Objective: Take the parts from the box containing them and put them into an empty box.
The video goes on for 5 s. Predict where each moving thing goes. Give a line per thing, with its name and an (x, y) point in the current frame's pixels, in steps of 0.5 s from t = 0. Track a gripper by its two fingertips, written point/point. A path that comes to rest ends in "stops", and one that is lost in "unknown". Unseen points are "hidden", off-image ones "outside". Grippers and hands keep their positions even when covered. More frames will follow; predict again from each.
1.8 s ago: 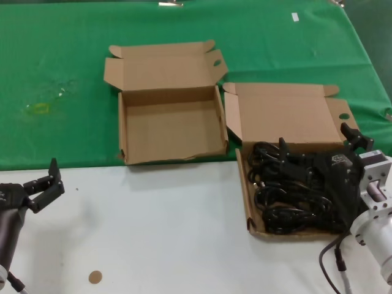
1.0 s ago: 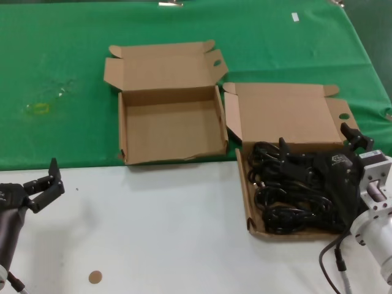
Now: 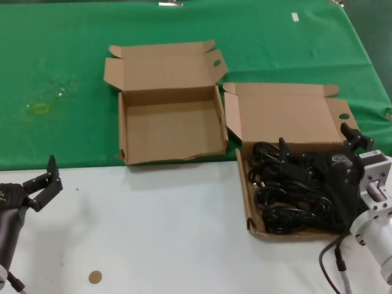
bundled black power cord: (303, 199) (303, 199) (303, 199) (303, 199) (303, 199) (303, 199) (301, 199) (300, 196) (302, 189) (300, 179) (287, 160)
robot's left gripper: outside/(54, 159) outside/(47, 155) (10, 154)/(36, 153) (20, 152)/(27, 152) stops
robot's right gripper: (285, 142)/(344, 128) (287, 142)/(347, 127) (288, 152)/(346, 128) (285, 191)/(332, 149) (301, 217)/(336, 166) (310, 227)/(339, 175) (309, 223)/(332, 179) (309, 214)/(325, 184) (312, 203)/(317, 192) (313, 194)/(317, 187) (301, 171)/(305, 163)

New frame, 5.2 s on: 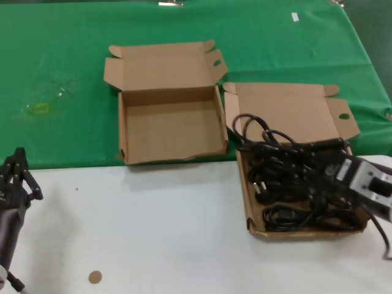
bundled black power cord: (277, 148) (233, 130) (209, 120) (191, 113) (173, 106) (169, 100) (166, 98) (167, 109) (168, 116) stops
robot's right gripper: (286, 158)/(290, 150) (241, 141)/(244, 133) (209, 128)/(211, 120) (189, 120)/(191, 112) (177, 113)/(179, 106) (175, 106)/(177, 99) (172, 105)/(174, 98) (171, 107)/(174, 98) (169, 109)/(176, 89) (169, 116)/(185, 80) (178, 126)/(208, 82)

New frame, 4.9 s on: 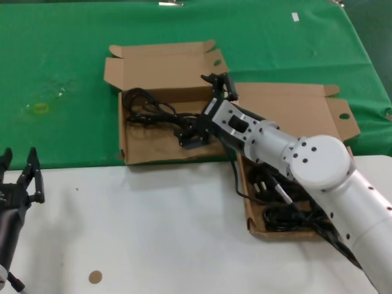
robot's left gripper: (16, 153)/(31, 152) (5, 156)/(40, 153) outside/(51, 157) outside/(55, 159) stops
robot's right gripper: (175, 125)/(203, 80) (191, 129)/(231, 88) (215, 131)/(263, 99) (245, 135)/(299, 112) (275, 139)/(333, 125) stops

